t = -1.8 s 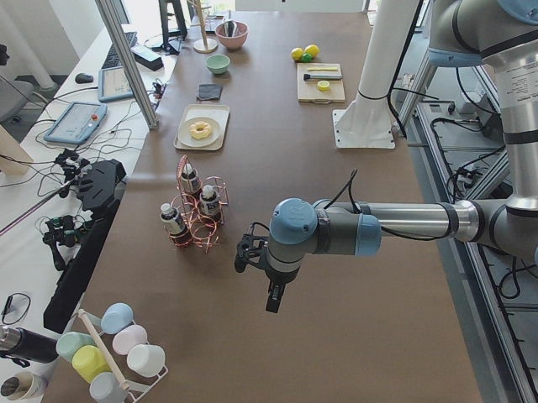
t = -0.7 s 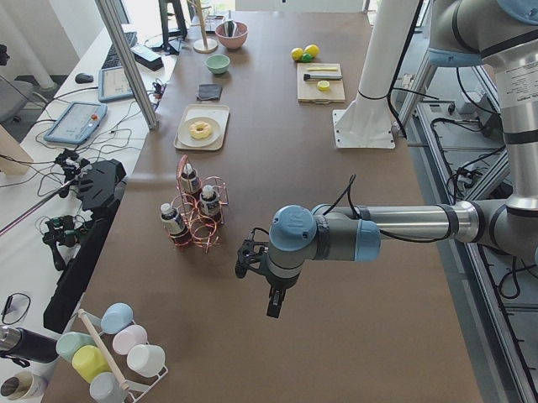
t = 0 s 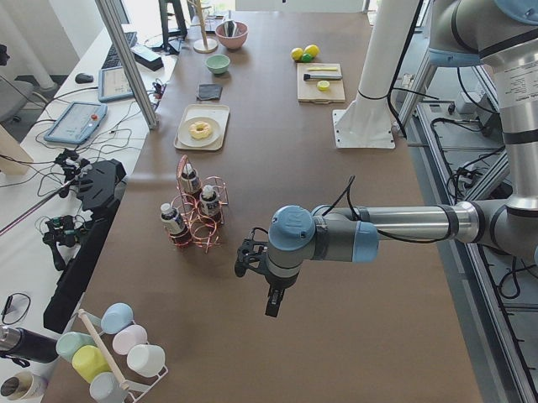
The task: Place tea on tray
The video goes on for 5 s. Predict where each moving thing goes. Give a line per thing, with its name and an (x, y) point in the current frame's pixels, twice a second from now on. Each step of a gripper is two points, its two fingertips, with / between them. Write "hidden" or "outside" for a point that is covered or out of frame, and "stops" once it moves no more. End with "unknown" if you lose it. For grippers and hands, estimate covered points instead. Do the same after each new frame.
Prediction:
robot's left gripper: (272, 310)/(280, 279) (272, 310)/(280, 279) (272, 309)/(280, 278) (271, 308)/(280, 277) (269, 307)/(278, 276) (269, 307)/(278, 276) (259, 290)/(268, 260) (244, 247)/(252, 221) (232, 218)/(239, 194) (219, 204)/(226, 183) (209, 202)/(216, 181)

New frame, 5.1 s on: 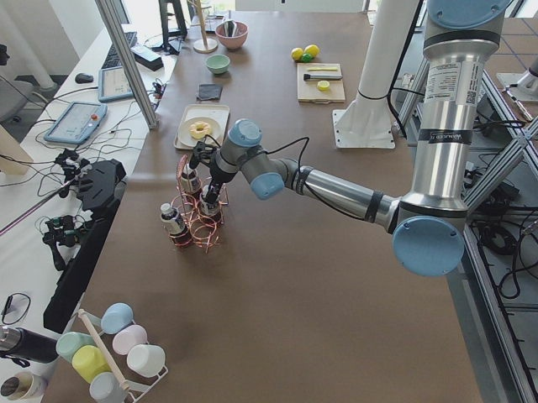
tea bottle with white cap: (211, 205) (211, 205) (211, 204) (210, 203) (208, 197) (214, 181) (224, 162) (233, 143) (246, 126) (261, 109) (265, 108)
robot's left gripper: (207, 202)/(214, 182) (204, 203)/(210, 185) (206, 202)/(211, 187) (207, 197)/(210, 190) (205, 187)/(208, 180) (199, 175)/(202, 167) (210, 149)/(213, 141) (237, 118)/(238, 111) (257, 96)/(257, 91) (262, 93)/(262, 88) (265, 96)/(265, 91)

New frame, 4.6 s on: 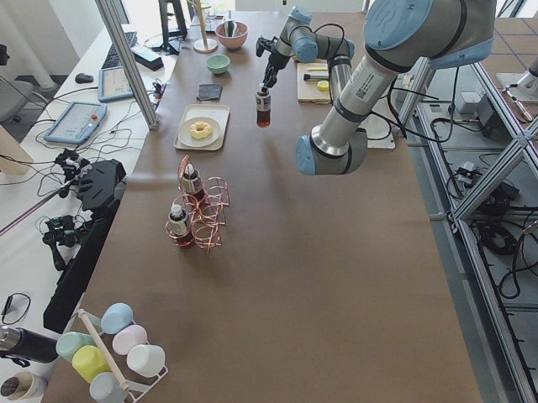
robot's left gripper: (262, 93)/(262, 89) (265, 96)/(265, 91) (267, 97)/(267, 92) (268, 97)/(268, 93) (268, 98)/(268, 93) (269, 99)/(269, 95) (269, 100)/(269, 95) (271, 98)/(271, 86) (260, 107)/(262, 94) (245, 127)/(249, 113) (232, 154)/(239, 138)
robot's right gripper: (284, 9)/(281, 4) (284, 9)/(281, 4) (284, 10)/(281, 5) (284, 10)/(281, 5) (284, 11)/(281, 6) (284, 11)/(281, 6) (284, 11)/(281, 6) (281, 11)/(279, 6) (270, 16)/(267, 11) (265, 35)/(263, 30) (276, 68)/(275, 62)

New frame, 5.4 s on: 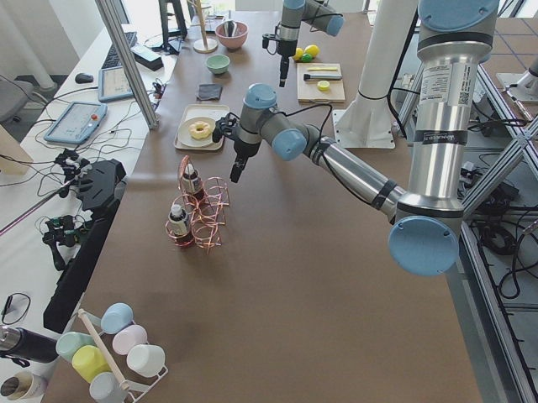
tea bottle with white cap: hidden hidden hidden hidden hidden hidden hidden (215, 95) (210, 95) (203, 96) (202, 96)
robot's left gripper: (233, 179)/(241, 161) (238, 186)/(246, 167) (238, 186)/(247, 168) (238, 187)/(246, 168) (238, 187)/(246, 168) (237, 188)/(246, 169) (240, 192)/(248, 172) (258, 202)/(265, 178) (265, 210)/(272, 185) stops
robot's right gripper: (281, 87)/(281, 80) (281, 98)/(281, 90) (274, 102)/(275, 94) (272, 102)/(272, 94) (269, 103)/(270, 97) (268, 102)/(268, 98) (256, 93)/(256, 89) (224, 82)/(225, 78) (203, 82)/(205, 78) (197, 83)/(199, 79) (196, 83)/(200, 75)

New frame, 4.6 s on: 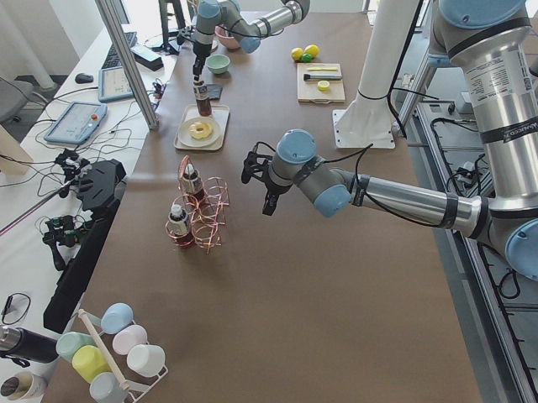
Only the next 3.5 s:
robot's left gripper: (266, 210)/(272, 186) (266, 212)/(272, 187) (262, 225)/(268, 200) (262, 267)/(270, 239) (269, 289)/(278, 259) (274, 293)/(282, 263) stops
robot's right gripper: (197, 83)/(199, 79) (196, 83)/(201, 73) (218, 61)/(221, 52) (246, 37)/(245, 29) (266, 17)/(263, 10) (280, 11)/(276, 4) stops

